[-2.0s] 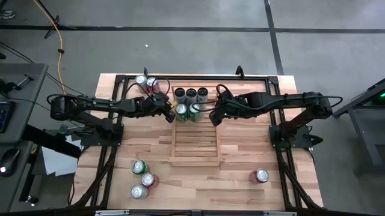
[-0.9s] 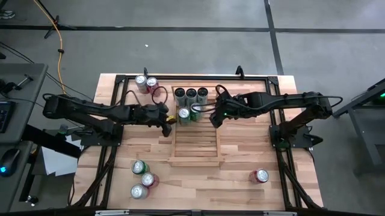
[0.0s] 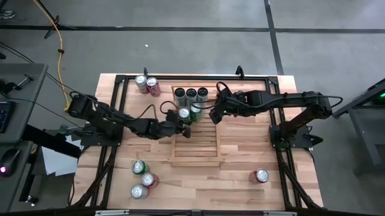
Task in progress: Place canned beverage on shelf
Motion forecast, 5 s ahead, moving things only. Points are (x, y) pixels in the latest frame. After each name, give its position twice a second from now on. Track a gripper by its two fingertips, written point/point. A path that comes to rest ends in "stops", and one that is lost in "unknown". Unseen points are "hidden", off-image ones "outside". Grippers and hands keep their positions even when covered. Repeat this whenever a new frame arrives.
robot's left gripper: (192, 121)/(192, 121) (194, 118)/(194, 118) (192, 115)/(192, 115) (195, 123)/(195, 123) (184, 107)/(186, 108) (178, 104)/(187, 108) (173, 103)/(184, 106) (176, 103)/(188, 107) (178, 104)/(190, 108) stops

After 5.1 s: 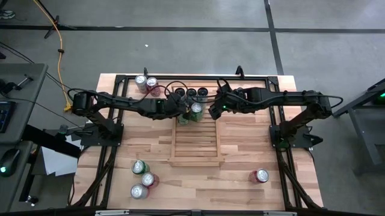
robot's left gripper: (178, 106)/(188, 109) (179, 107)/(188, 111) (175, 103)/(185, 107) (175, 104)/(184, 108) (175, 102)/(184, 106) (177, 104)/(186, 107) (176, 103)/(188, 109) (176, 100)/(188, 106) (165, 86)/(176, 95) (149, 79)/(159, 87) (151, 81)/(161, 89)
robot's right gripper: (211, 106)/(224, 98) (211, 106)/(224, 98) (211, 106)/(224, 98) (211, 107)/(223, 99) (211, 108)/(223, 99) (210, 107)/(223, 99) (210, 107)/(223, 99) (210, 107)/(223, 99) (210, 115)/(220, 104) (217, 129)/(223, 122) (205, 121)/(205, 121)

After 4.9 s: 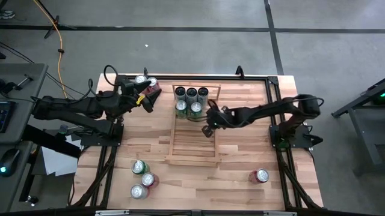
robot's left gripper: (151, 81)/(161, 89) (151, 82)/(161, 89) (151, 82)/(161, 89) (151, 82)/(161, 89) (151, 82)/(161, 89) (152, 82)/(161, 89) (152, 82)/(161, 89) (152, 82)/(161, 89) (152, 82)/(161, 89) (153, 86)/(162, 94) (162, 96)/(167, 108)
robot's right gripper: (207, 121)/(207, 121) (201, 121)/(201, 121) (197, 119)/(197, 119) (195, 121)/(195, 121) (201, 123)/(201, 123) (199, 121)/(199, 121) (197, 117)/(197, 117) (196, 118)/(196, 118) (196, 119)/(196, 119) (209, 124)/(209, 124) (220, 117)/(220, 117)

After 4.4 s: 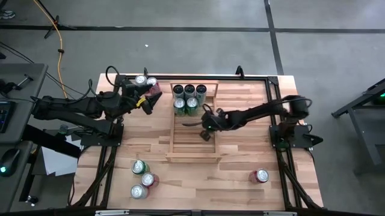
robot's left gripper: (153, 85)/(162, 92) (160, 93)/(165, 105) (167, 103)/(168, 113) (156, 115)/(160, 125) (137, 143)/(148, 148) (126, 155)/(140, 158) (129, 161)/(143, 165) (128, 164)/(143, 167) (131, 164)/(146, 167) stops
robot's right gripper: (205, 124)/(205, 124) (220, 119)/(220, 119) (223, 108)/(223, 108) stops

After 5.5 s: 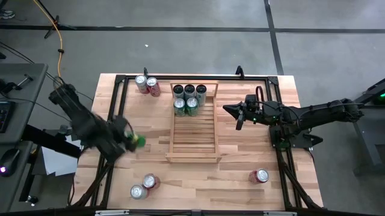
green soda can: (135, 141) (168, 118) (185, 111) (181, 113) (188, 114) (191, 119) (193, 123) (196, 127) (215, 131) (222, 134) (198, 108)
robot's left gripper: (127, 136)/(137, 140) (165, 109)/(165, 124) (183, 110)/(177, 116) (179, 108)/(176, 118) (185, 109)/(183, 119) (189, 115)/(186, 123) (193, 119)/(189, 128) (195, 120)/(190, 131) (177, 106)/(179, 124) (171, 118)/(176, 130) (185, 99)/(189, 114)
robot's right gripper: (223, 106)/(223, 106) (227, 97)/(227, 97) (213, 108)/(212, 107) (202, 116)/(203, 102) (197, 121)/(194, 105) (196, 127)/(192, 112) (194, 135)/(189, 120) (196, 136)/(192, 124) (218, 133)/(216, 121) (219, 139)/(220, 130) (194, 115)/(198, 105)

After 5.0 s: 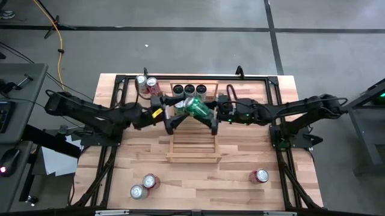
green soda can: (198, 108) (192, 109) (194, 103) (194, 101) (193, 101) (192, 101) (192, 102) (195, 104) (197, 105) (197, 109) (198, 100)
robot's left gripper: (185, 99)/(189, 114) (189, 96)/(192, 109) (188, 95)/(191, 110) (185, 90)/(188, 105) (185, 89)/(187, 100) (187, 89)/(189, 104) (192, 86)/(195, 102) (190, 88)/(193, 101) (189, 93)/(192, 105) (183, 82)/(187, 100) (170, 84)/(174, 99)
robot's right gripper: (194, 115)/(198, 105) (188, 115)/(191, 104) (189, 109)/(192, 98) (189, 108)/(192, 97) (189, 108)/(192, 96) (190, 109)/(191, 97) (189, 111)/(190, 98) (193, 112)/(195, 98) (196, 112)/(198, 99) (196, 113)/(198, 101) (196, 104)/(200, 93)

